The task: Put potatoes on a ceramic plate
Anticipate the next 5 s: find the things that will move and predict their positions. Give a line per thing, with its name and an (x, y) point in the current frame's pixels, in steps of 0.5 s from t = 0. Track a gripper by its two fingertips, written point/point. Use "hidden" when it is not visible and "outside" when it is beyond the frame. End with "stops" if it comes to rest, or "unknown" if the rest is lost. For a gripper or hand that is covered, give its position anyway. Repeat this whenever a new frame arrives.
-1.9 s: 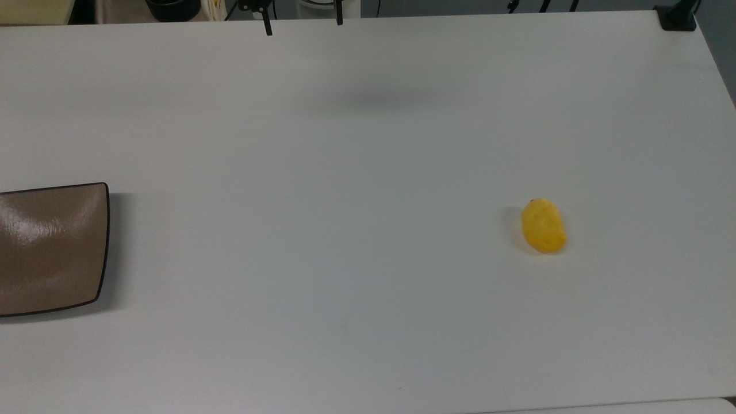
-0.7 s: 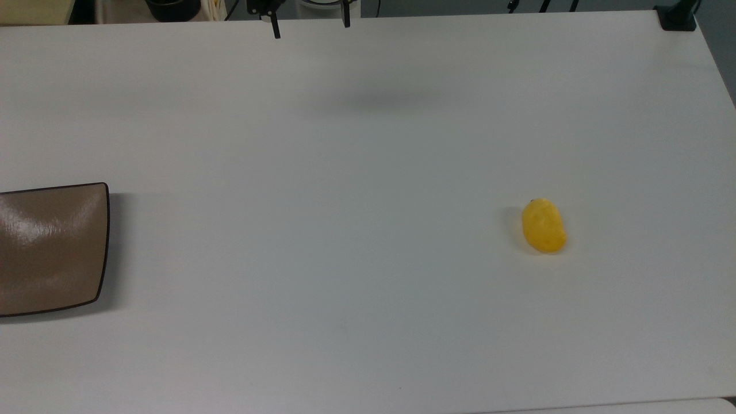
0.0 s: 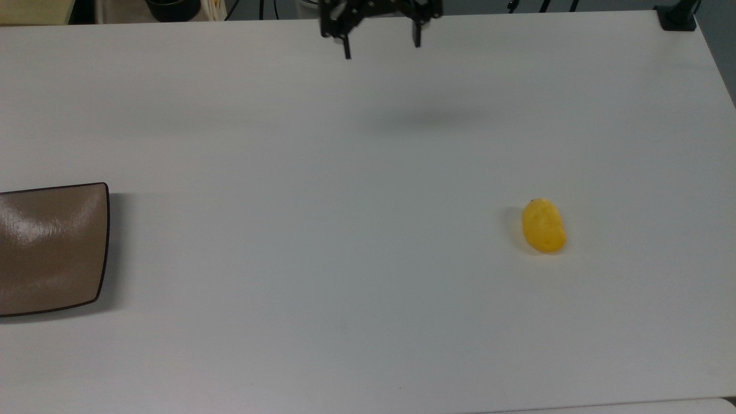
yellow potato: (544, 225) (544, 225) (544, 225) (544, 225) (544, 225) (544, 225) (546, 225) (536, 205) (463, 124) (364, 48) (224, 46)
gripper: (354, 57)/(417, 47) (433, 98)/(494, 83) (500, 135)/(554, 117) (518, 185)/(567, 168) (534, 222)/(578, 203) (526, 236)/(567, 219) (528, 238)/(557, 228) (533, 229)/(565, 220) (455, 142)/(498, 141) (336, 55)/(384, 52) (197, 54)/(244, 48)

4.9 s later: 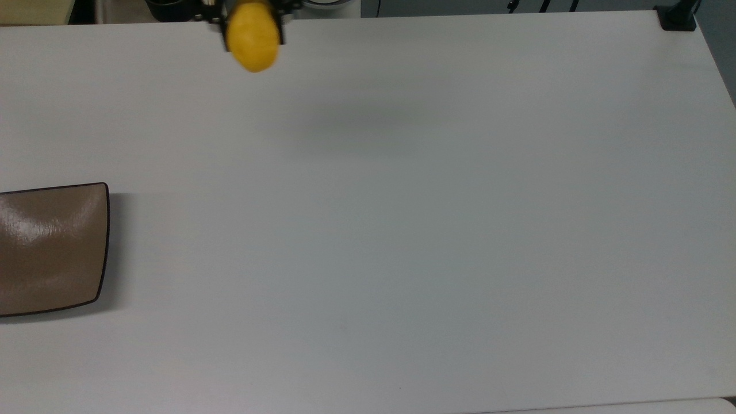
yellow potato: (253, 36) (83, 96) (48, 173) (36, 233) (47, 254) (54, 254) stops
gripper: (228, 50)/(275, 44) (65, 107)/(115, 108) (2, 191)/(48, 199) (15, 240)/(57, 247) (23, 254)/(72, 261) outside/(61, 250) (23, 149)/(93, 153) (113, 3)/outside outside outside (274, 19)/(339, 19)

